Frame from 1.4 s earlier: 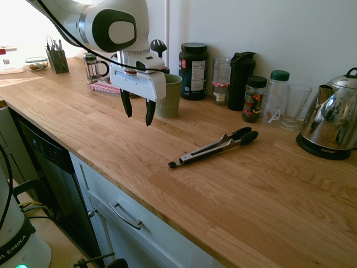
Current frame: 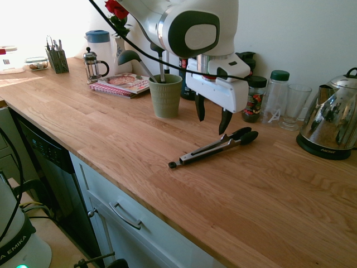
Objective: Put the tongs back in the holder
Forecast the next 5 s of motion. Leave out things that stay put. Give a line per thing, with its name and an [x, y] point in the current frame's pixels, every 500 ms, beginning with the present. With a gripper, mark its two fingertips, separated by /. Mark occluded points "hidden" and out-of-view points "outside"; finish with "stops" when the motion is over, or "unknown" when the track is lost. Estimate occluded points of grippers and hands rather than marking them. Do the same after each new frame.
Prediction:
metal tongs with black tips: [217, 146] [217, 146] [217, 146] [215, 145] [215, 143] [202, 114] [180, 67] [158, 21] [159, 14] [171, 27] [182, 41]
gripper: [220, 131]/[202, 118] [229, 135]/[211, 122] [235, 138]/[217, 126] [233, 137]/[223, 130] [228, 134]/[227, 133] [226, 107]/[225, 106] [205, 44]/[204, 44] outside outside [183, 5]/[182, 5] [188, 18]/[187, 18]

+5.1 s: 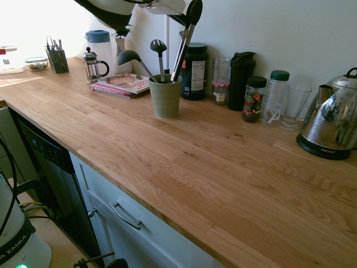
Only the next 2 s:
metal tongs with black tips: [184, 42] [183, 56] [180, 63] [181, 67] [181, 67]
gripper: [189, 20]/[188, 20] [188, 34]/[188, 34] [182, 42]/[181, 42] [173, 38]/[169, 36] [150, 36]/[142, 32]

